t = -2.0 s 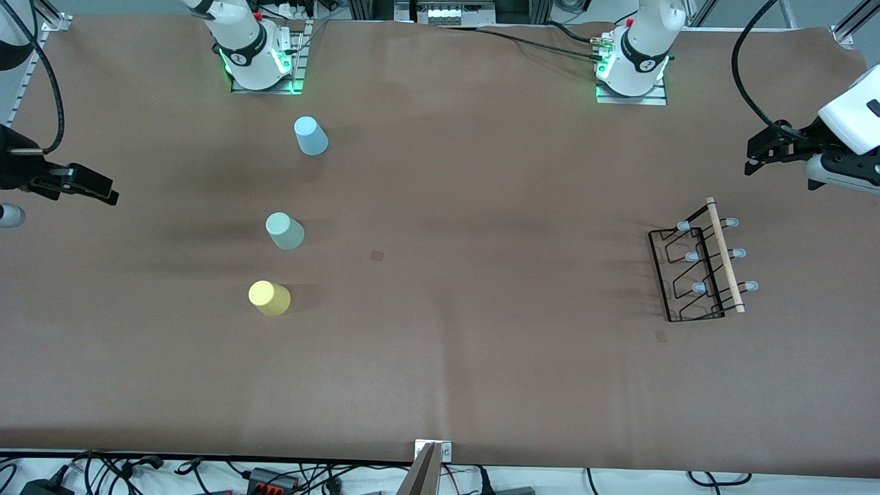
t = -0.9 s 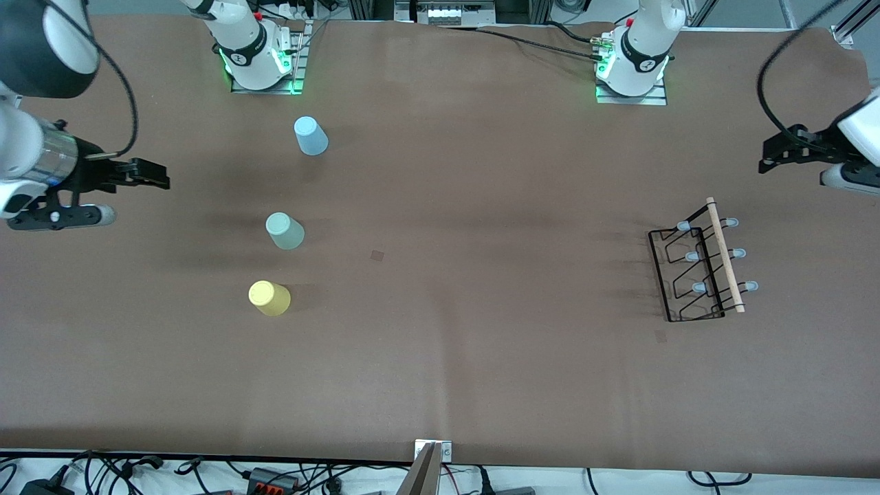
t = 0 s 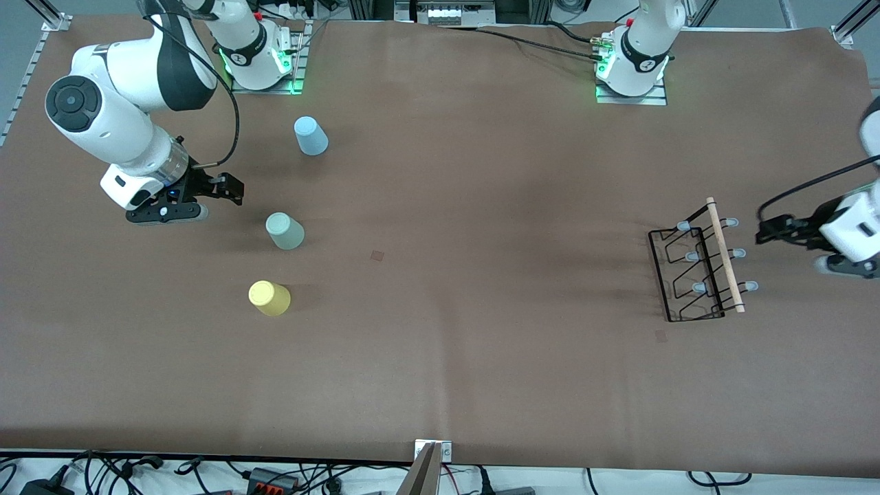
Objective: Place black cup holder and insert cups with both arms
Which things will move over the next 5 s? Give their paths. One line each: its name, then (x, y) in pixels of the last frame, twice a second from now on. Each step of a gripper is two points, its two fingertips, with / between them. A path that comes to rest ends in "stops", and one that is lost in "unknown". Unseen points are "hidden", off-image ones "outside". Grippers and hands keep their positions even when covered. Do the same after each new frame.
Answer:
black wire cup holder with wooden handle: (700, 264) (700, 264) (700, 264) (700, 264) (695, 262) (643, 247) (562, 231) (519, 231) (492, 229) (477, 227) (470, 222)
pale green cup: (285, 231) (285, 231) (285, 231) (285, 231) (285, 231) (285, 231) (284, 231) (284, 232) (277, 226) (267, 214) (265, 214)
robot's left gripper: (760, 239)/(807, 244) (722, 253)/(766, 259) (711, 269)/(753, 273) (714, 271)/(736, 272) (722, 274)/(729, 275) (654, 245)/(662, 247) (561, 231)/(568, 232) (500, 230)/(507, 230) (488, 231)/(495, 232) (475, 229)/(482, 230) (459, 222)/(466, 223)
robot's right gripper: (196, 205)/(238, 202) (205, 207)/(245, 206) (231, 222)/(269, 222) (245, 226)/(282, 226) (249, 229)/(285, 230) (263, 228)/(298, 229) (264, 227)/(299, 228) (270, 228)/(294, 229) (258, 217)/(284, 218) (247, 206)/(275, 207) (246, 206)/(273, 208)

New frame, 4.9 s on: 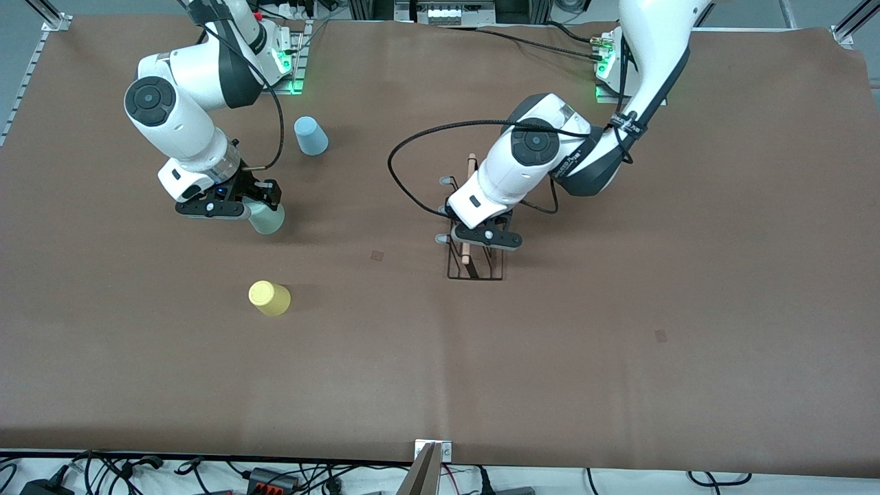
pale green cup: (265, 214) (264, 211) (280, 193) (366, 174) (423, 163) (436, 166) (437, 175) (440, 183) (441, 185) stops
robot's left gripper: (461, 224)/(468, 225) (450, 224)/(477, 228) (513, 247)/(556, 251) (638, 253)/(687, 262) (726, 225)/(781, 235) (732, 213)/(789, 222) (759, 170)/(815, 175) stops
robot's right gripper: (246, 207)/(273, 208) (246, 203)/(273, 204) (262, 181)/(290, 186) (359, 147)/(383, 161) (420, 149)/(442, 164) (426, 149)/(448, 163) (430, 160)/(451, 174) (426, 166)/(453, 186) (305, 204)/(344, 219) (233, 255)/(274, 256) (241, 291)/(279, 284)

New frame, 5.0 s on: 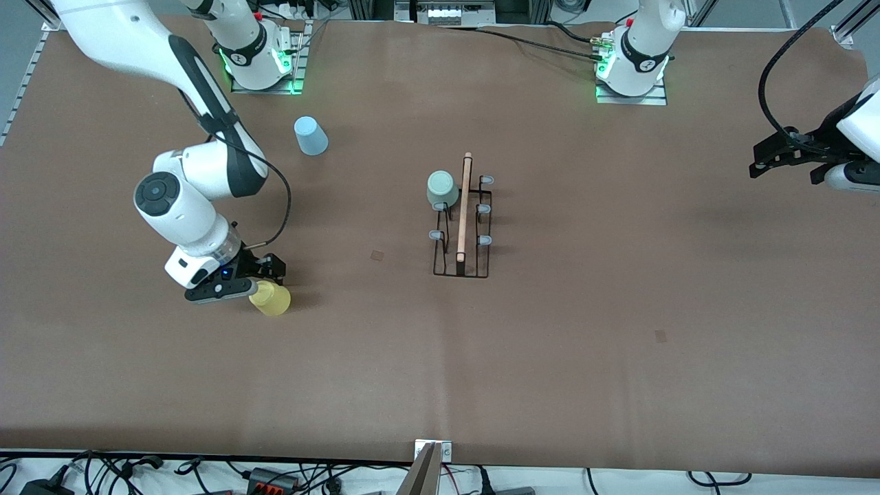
yellow cup: (270, 297) (270, 297) (268, 297) (306, 276) (358, 252) (389, 246) (420, 240) (439, 238) stops
robot's right gripper: (240, 290)/(279, 283) (246, 300)/(283, 293) (252, 302)/(279, 297) (275, 278)/(304, 277) (364, 236)/(392, 246) (412, 230)/(438, 242) (422, 230)/(447, 241) (419, 228)/(450, 242) (333, 233)/(374, 248) (149, 227)/(197, 237) (49, 188)/(101, 199)

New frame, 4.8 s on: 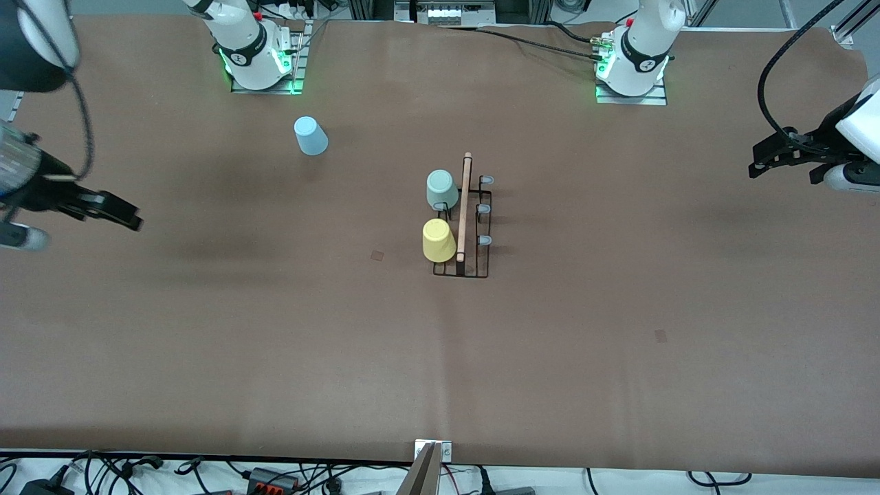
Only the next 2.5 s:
robot's right gripper: (89, 216)/(138, 226) (32, 183)/(87, 190) (43, 184)/(98, 188) (44, 182)/(98, 186) stops

